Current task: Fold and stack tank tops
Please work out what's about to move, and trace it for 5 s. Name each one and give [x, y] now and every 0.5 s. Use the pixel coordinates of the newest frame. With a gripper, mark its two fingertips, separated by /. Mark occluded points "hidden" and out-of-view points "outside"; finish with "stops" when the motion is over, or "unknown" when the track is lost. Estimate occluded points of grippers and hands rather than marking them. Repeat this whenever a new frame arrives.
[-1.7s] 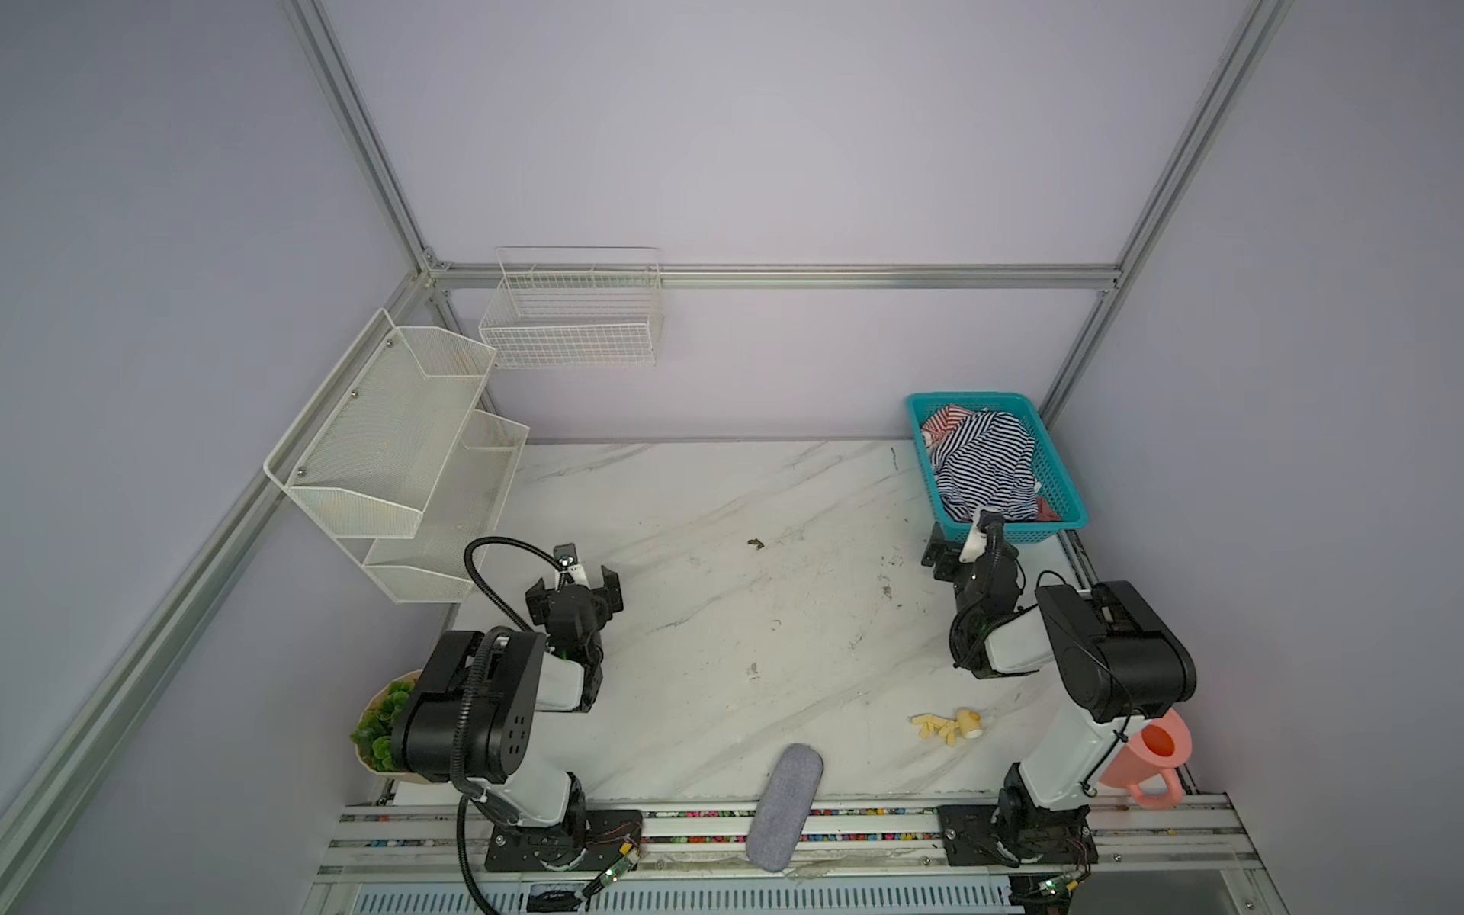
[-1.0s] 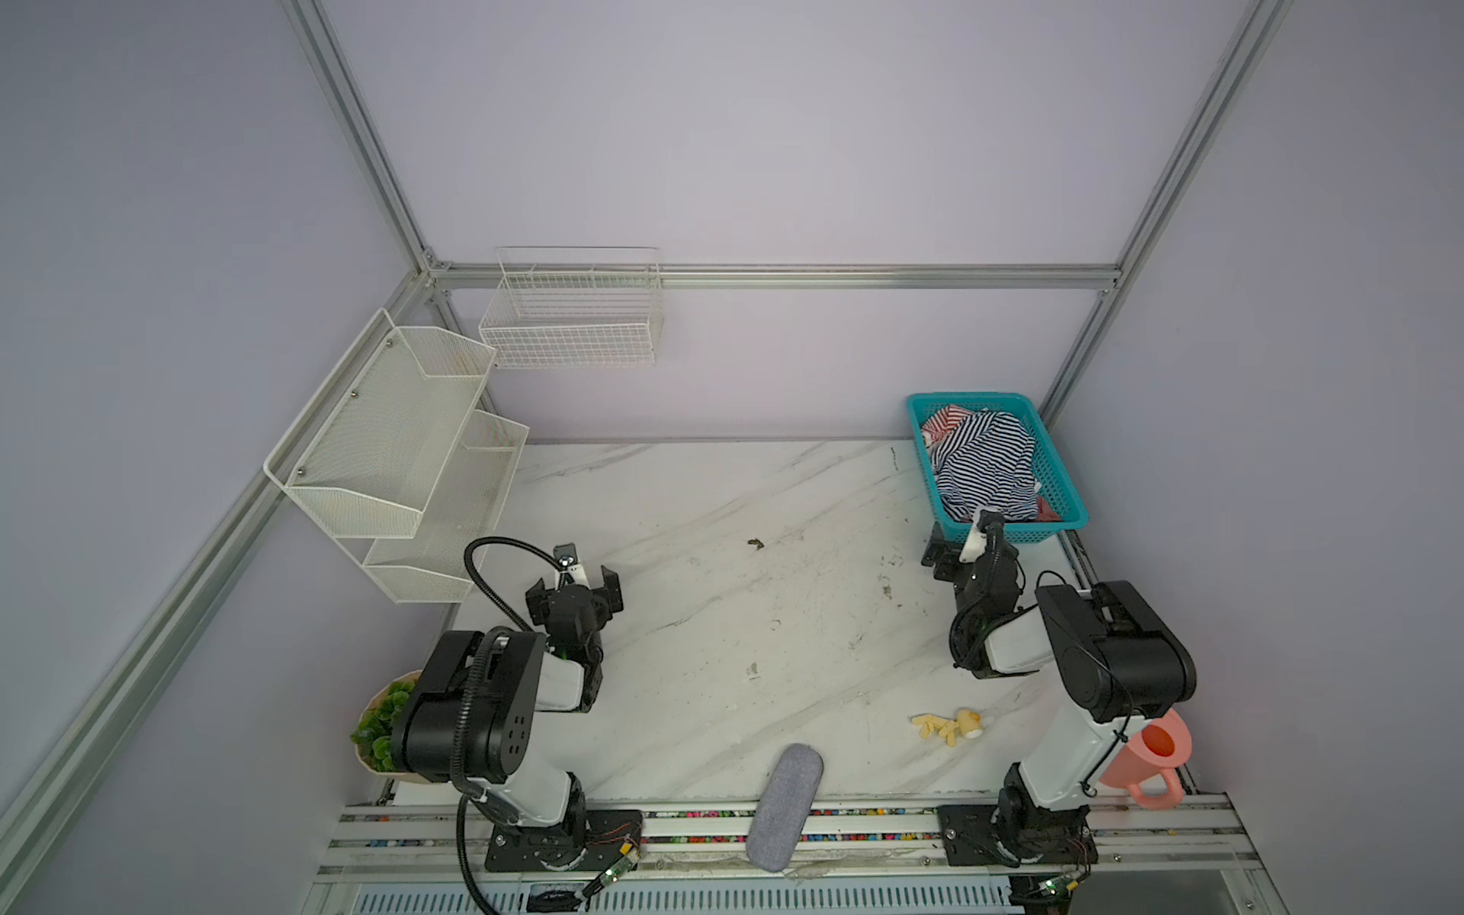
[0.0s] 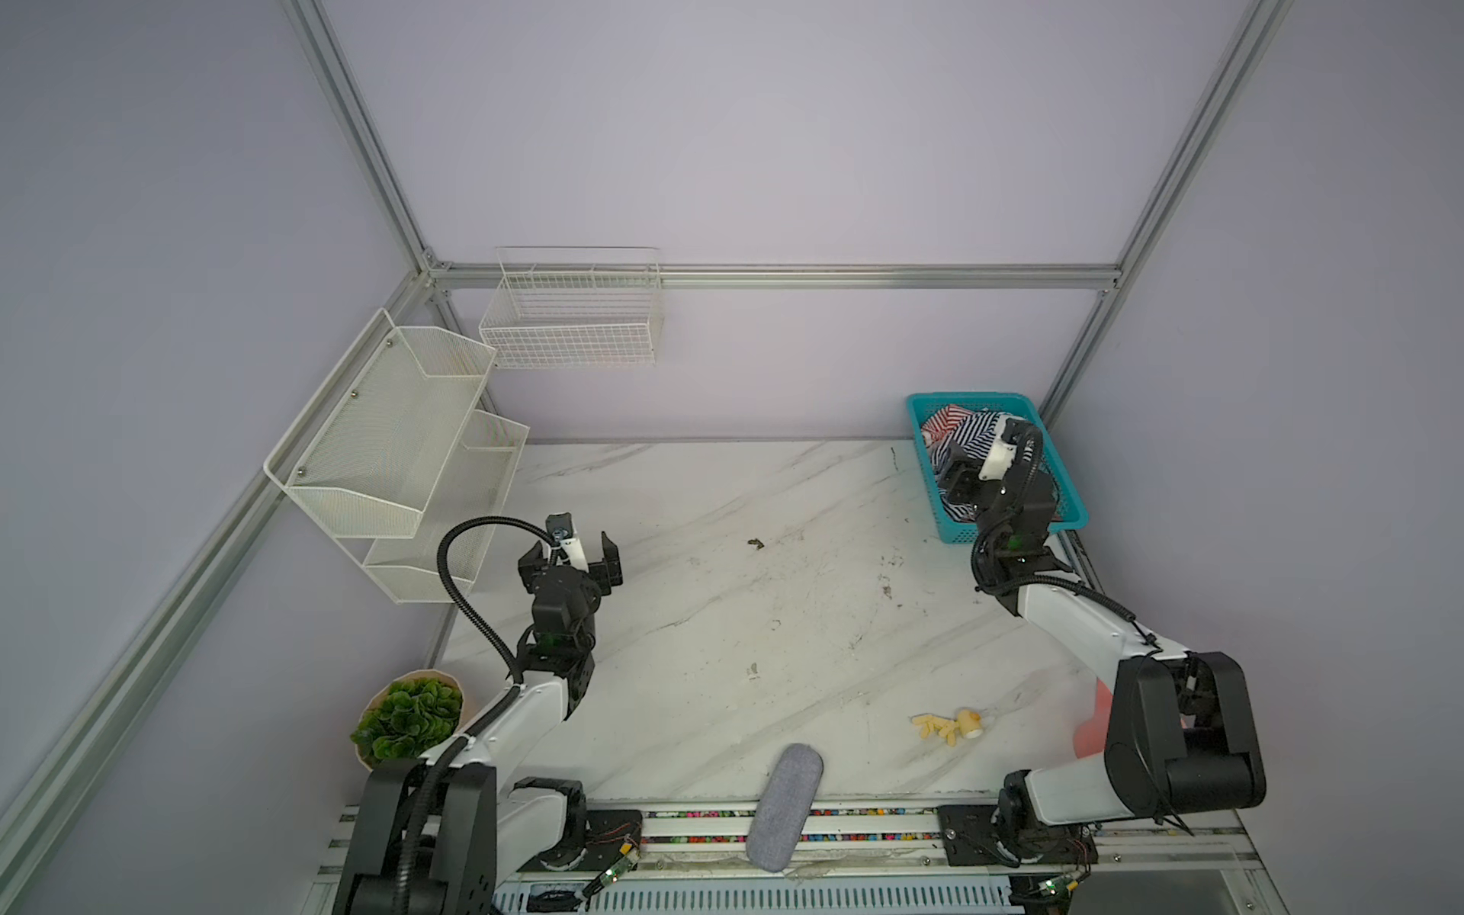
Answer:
navy and white striped tank top: [986, 464] [986, 465] [986, 466] [986, 467] [982, 467] [972, 468] [873, 465] [746, 452] [743, 488] [769, 529] [773, 532]
left gripper: [538, 542]/[604, 533] [595, 553]/[644, 547] [652, 563]/[684, 561] [699, 571]/[717, 571] [700, 570]/[718, 570] [705, 573]/[726, 573] [707, 571]/[727, 569] [678, 564]/[700, 553] [681, 563]/[700, 556] [697, 559]/[713, 560] [715, 551]/[731, 554]
right gripper: [952, 460]/[1018, 457] [952, 463]/[1002, 460] [952, 466]/[985, 462] [952, 469]/[970, 466] [963, 463]/[969, 461] [958, 433]/[963, 431] [885, 341]/[889, 337] [763, 331]/[765, 327] [788, 403]/[790, 398] [843, 474]/[846, 470] [858, 502]/[863, 492]

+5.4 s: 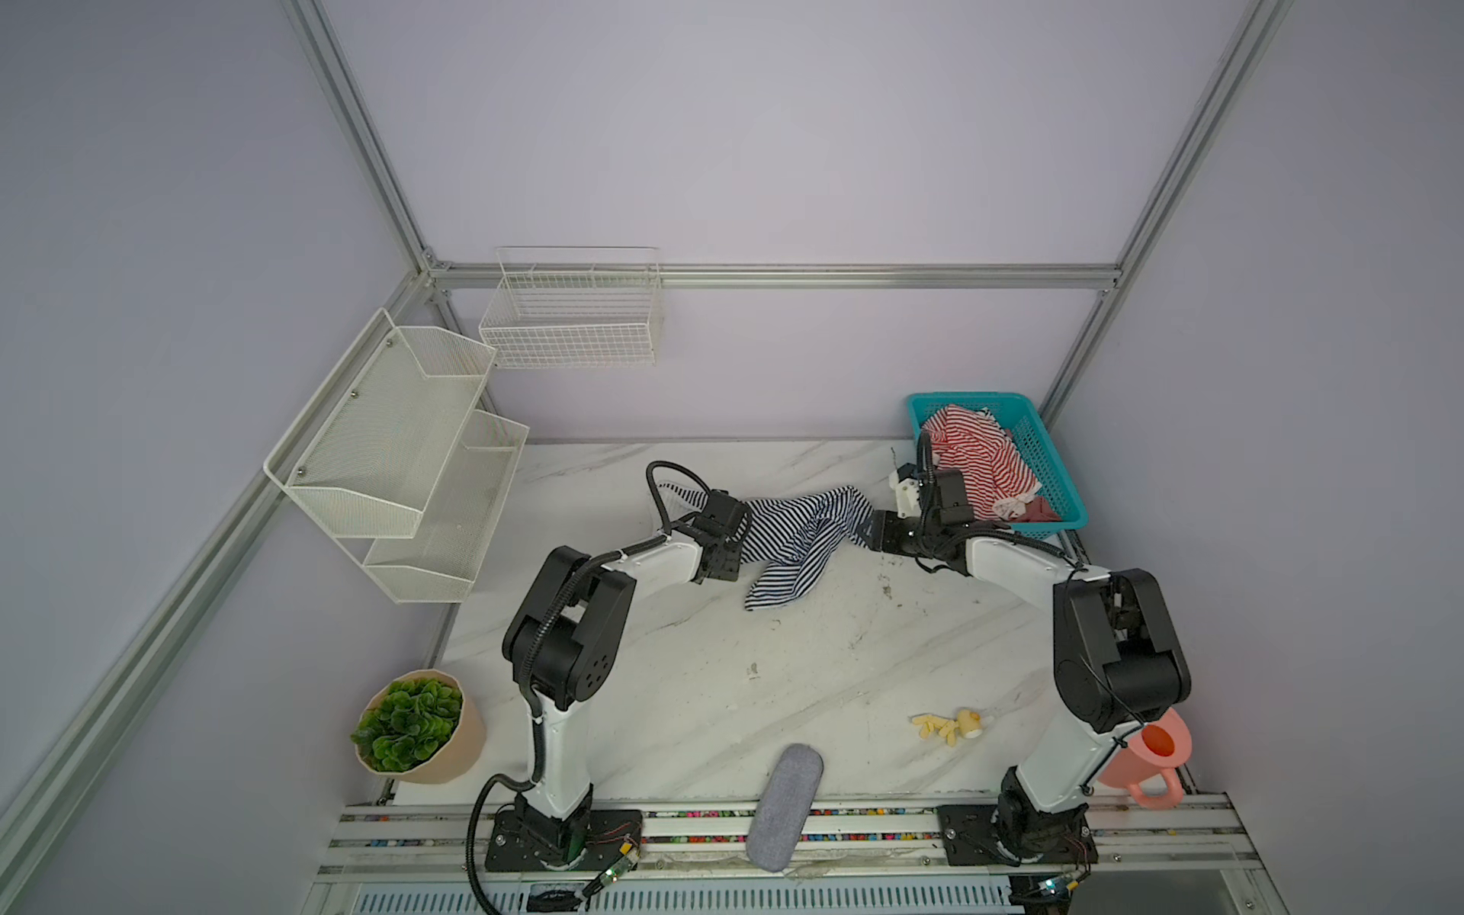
navy and white striped tank top: [773, 533] [773, 533] [775, 533] [770, 546] [764, 558] stops
left gripper: [723, 551]/[739, 554] [723, 549]/[732, 551] [725, 549]/[730, 549] [717, 536]/[722, 536] [709, 524]/[714, 524] [721, 538]/[730, 539] [746, 522]/[766, 524] [755, 570]/[775, 570] [753, 581]/[771, 583] [757, 582]/[767, 584] [749, 555]/[753, 555]
right gripper: [867, 531]/[874, 515] [851, 533]/[860, 519] [856, 522]/[858, 517] [862, 502]/[865, 498] [869, 483]/[872, 478] [850, 514]/[853, 509] [849, 512]/[851, 508] [849, 515]/[851, 510] [849, 515]/[851, 510] [849, 514]/[851, 509] [854, 485]/[856, 480]

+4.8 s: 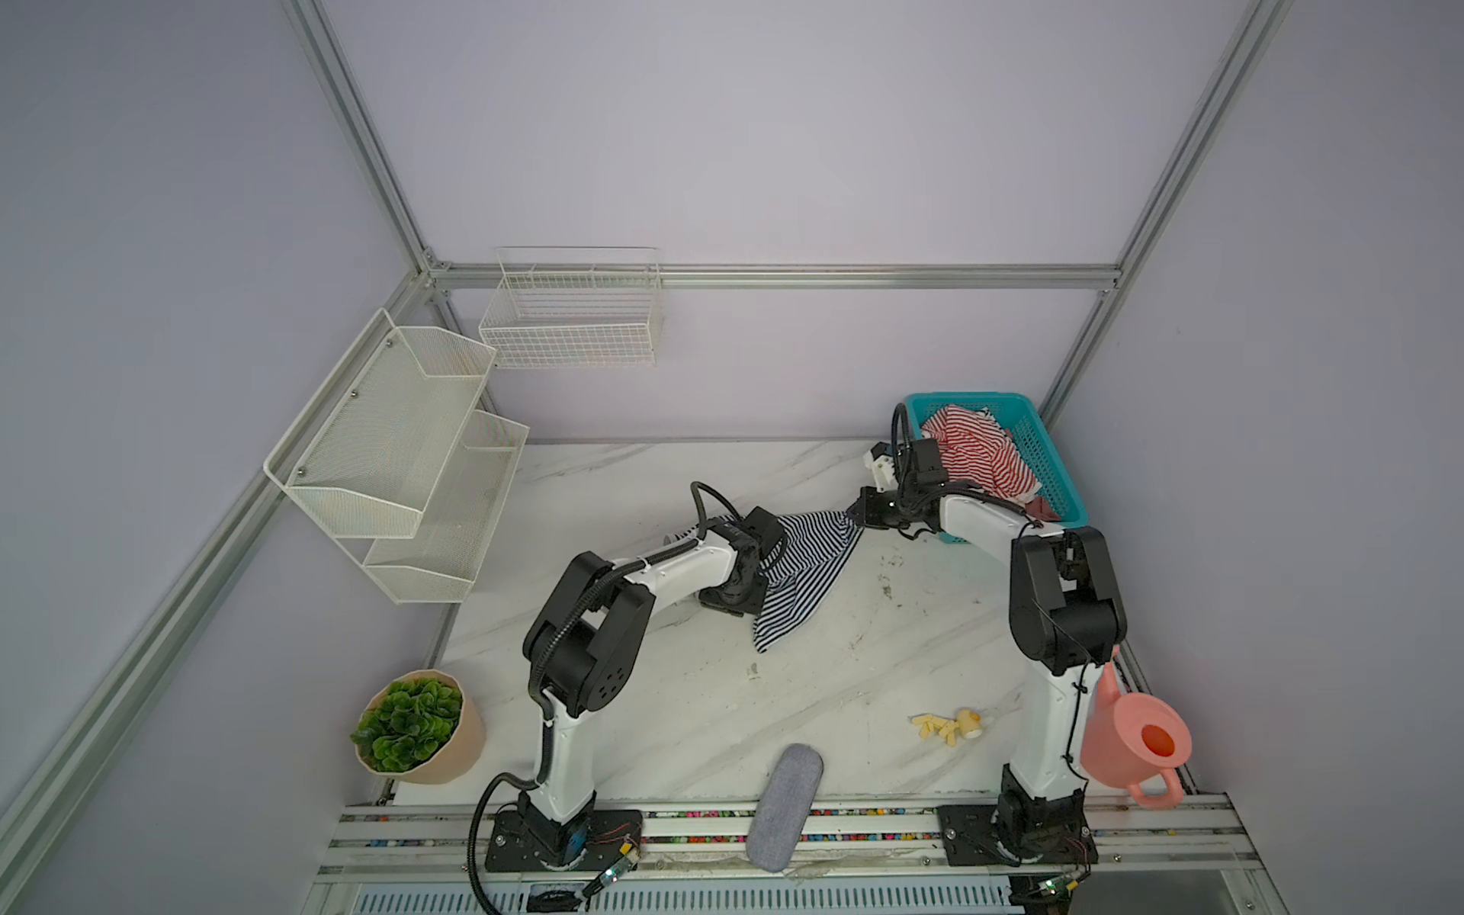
navy and white striped tank top: [764, 565] [771, 547] [772, 525] [800, 501] [840, 503] [838, 556] [826, 594] [812, 579] [801, 570] stops
left gripper: [757, 581]/[762, 581] [737, 517]/[741, 517] [702, 487]/[707, 488] [692, 474]/[696, 477] [706, 479]/[711, 482] [710, 483]/[714, 487] [723, 509]/[728, 511] [723, 478]/[730, 480] [705, 453]/[723, 453] [753, 455]/[773, 457] [741, 531]/[762, 534]
right gripper: [849, 512]/[851, 508] [862, 444]/[865, 439] [885, 408]/[888, 402] [915, 379]/[919, 372] [950, 368]/[955, 361] [935, 393]/[940, 386] [858, 464]/[860, 459] [837, 462]/[842, 457] [830, 453]/[851, 435] [853, 437]/[876, 425] [842, 494]/[863, 479]

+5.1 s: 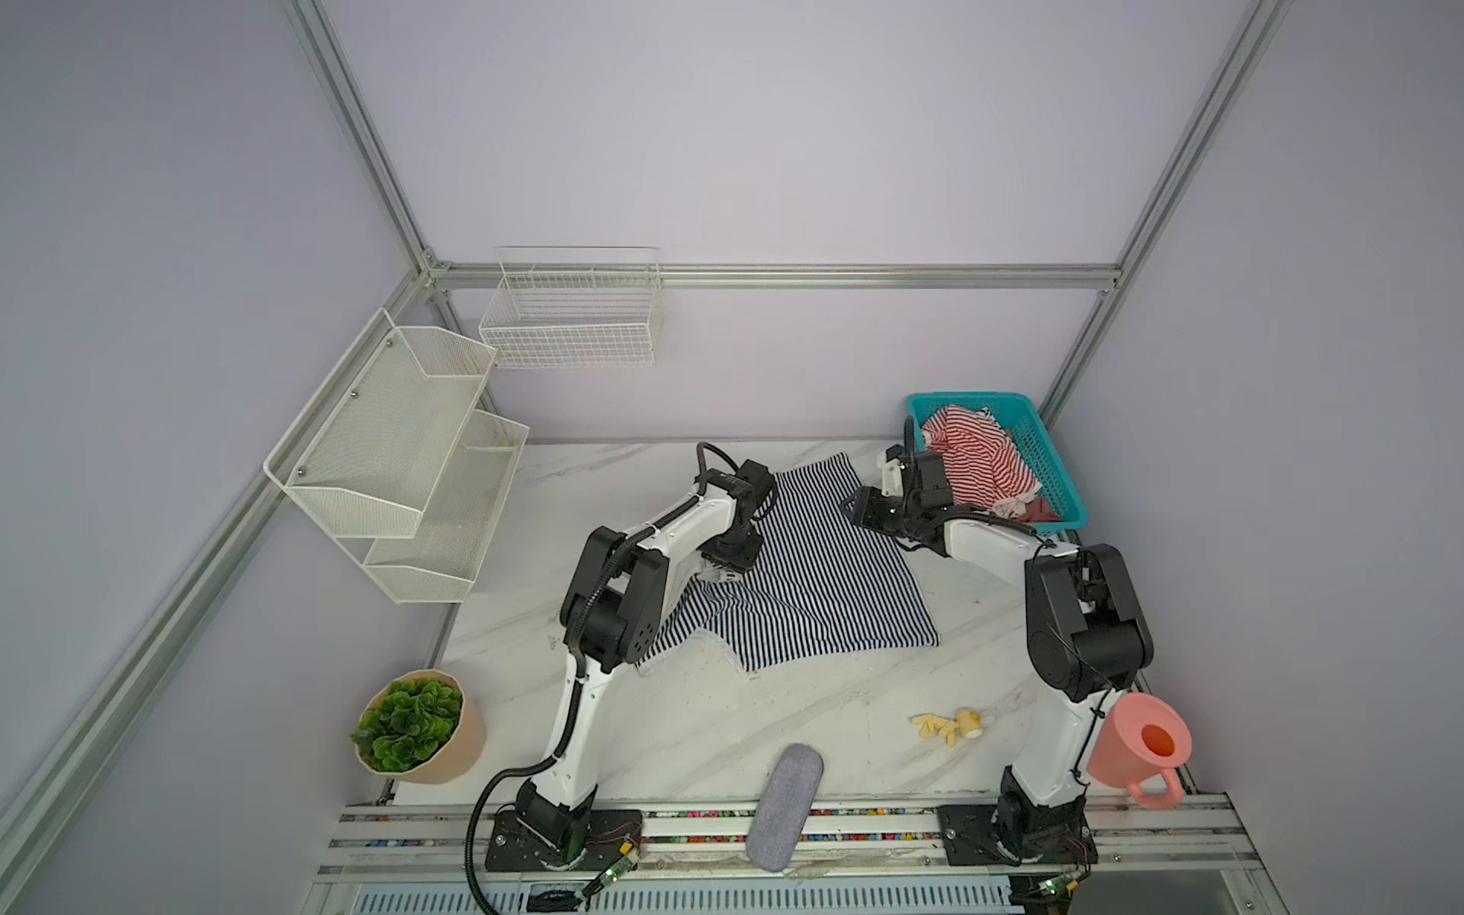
navy and white striped tank top: [801, 570] [801, 570] [798, 570] [791, 568] [775, 565] [766, 565] [766, 565] [766, 565] [755, 565] stops
left gripper: [739, 547]/[760, 549] [746, 556]/[753, 558] [713, 538]/[718, 540] [677, 520]/[681, 522] [634, 501]/[638, 503] [615, 492]/[631, 494] [620, 462]/[640, 462] [654, 512]/[677, 514] [647, 511]/[669, 513] [642, 497]/[664, 497] [676, 474]/[697, 474]
right gripper: [839, 506]/[860, 490] [842, 508]/[862, 494] [840, 519]/[861, 504] [841, 531]/[861, 515] [844, 547]/[862, 528] [842, 551]/[860, 533] [835, 556]/[856, 535] [835, 556]/[856, 535] [835, 563]/[857, 543] [838, 562]/[860, 541] [856, 553]/[877, 534]

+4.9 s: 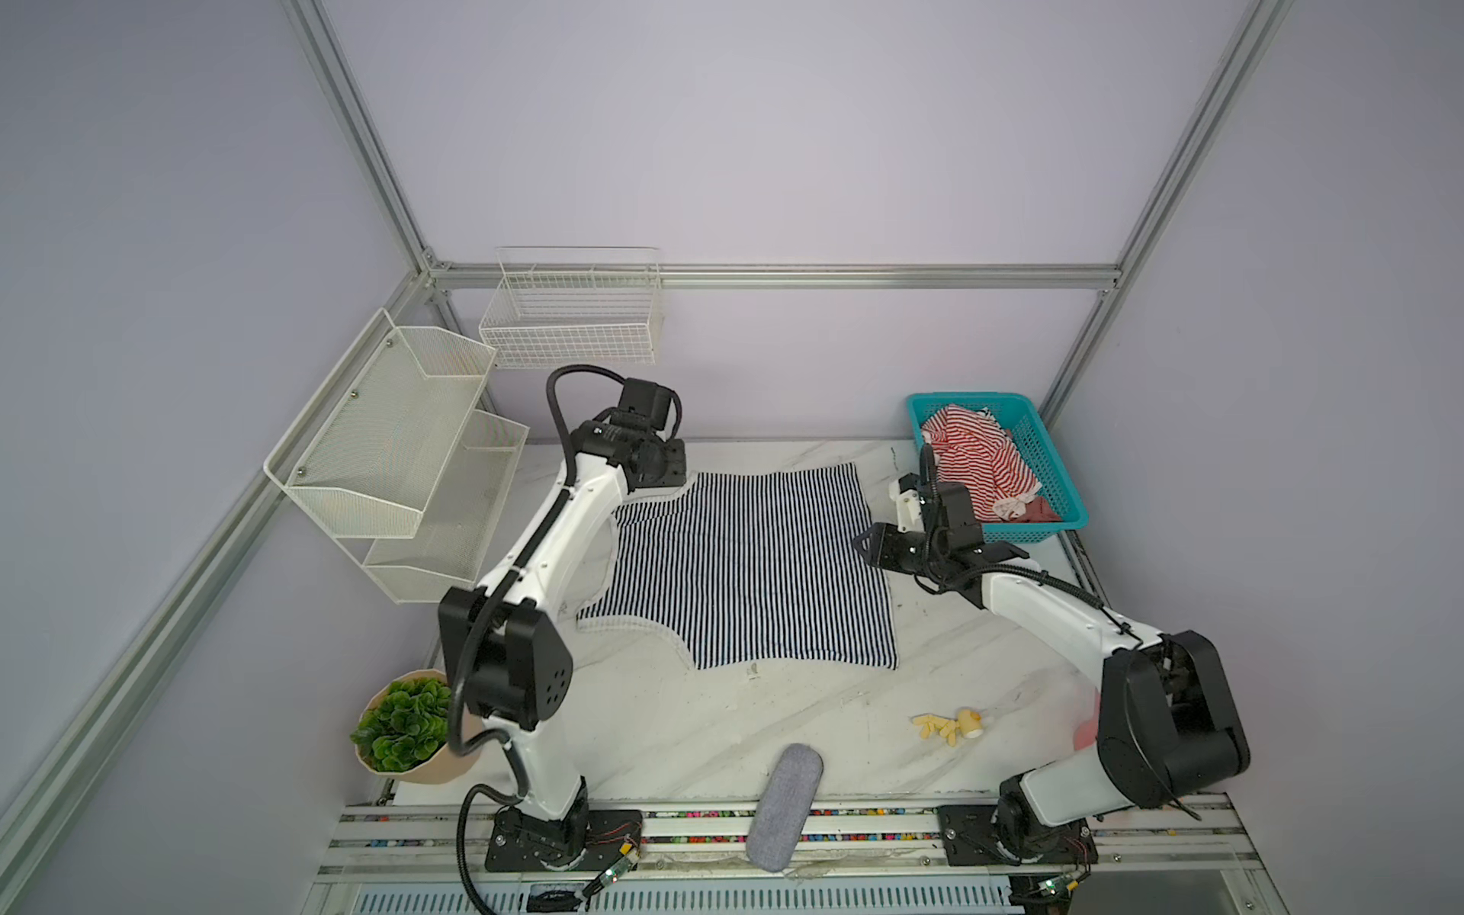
left gripper: [663, 448]/[684, 448] [725, 577]/[748, 579] [730, 639]/[753, 642] [709, 648]/[730, 651] [702, 652]/[725, 652] [702, 656]/[719, 656] [706, 658]/[712, 658] [703, 649]/[707, 649] [705, 607]/[710, 607] [709, 564]/[713, 564] [715, 543]/[719, 543]
right gripper: [853, 542]/[874, 524] [869, 597]/[888, 574] [879, 633]/[896, 608] [882, 651]/[895, 624] [883, 661]/[894, 631] [883, 661]/[892, 633] [883, 655]/[886, 646] [879, 620]/[881, 614] [856, 580]/[858, 576] [858, 553]/[860, 548] [863, 534]/[866, 530]

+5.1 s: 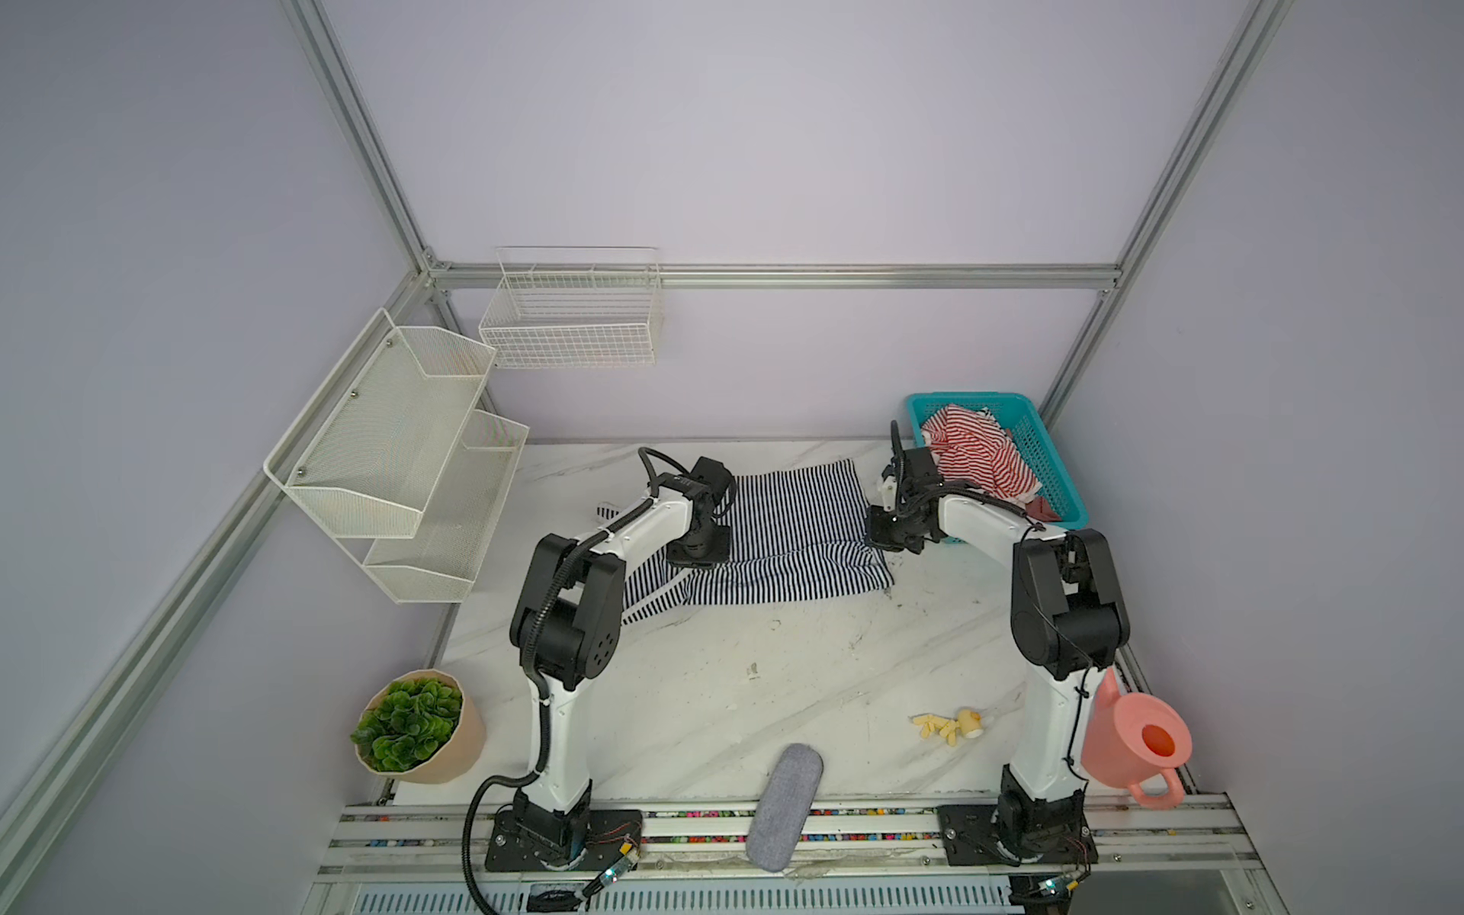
left gripper: [716, 540]/[721, 540] [714, 533]/[723, 533] [705, 492]/[727, 492] [730, 554]/[753, 554] [722, 565]/[744, 565] [717, 565]/[739, 565] [714, 558]/[737, 558] [714, 572]/[737, 572] [700, 597]/[723, 597] [709, 617]/[732, 617] [714, 615]/[737, 615]
right gripper: [865, 531]/[867, 526] [862, 524]/[867, 515] [865, 524]/[876, 499] [867, 554]/[878, 528] [869, 554]/[880, 528] [869, 540]/[882, 515] [869, 517]/[883, 492] [846, 551]/[858, 528] [856, 583]/[867, 558] [870, 604]/[881, 579] [874, 604]/[885, 576]

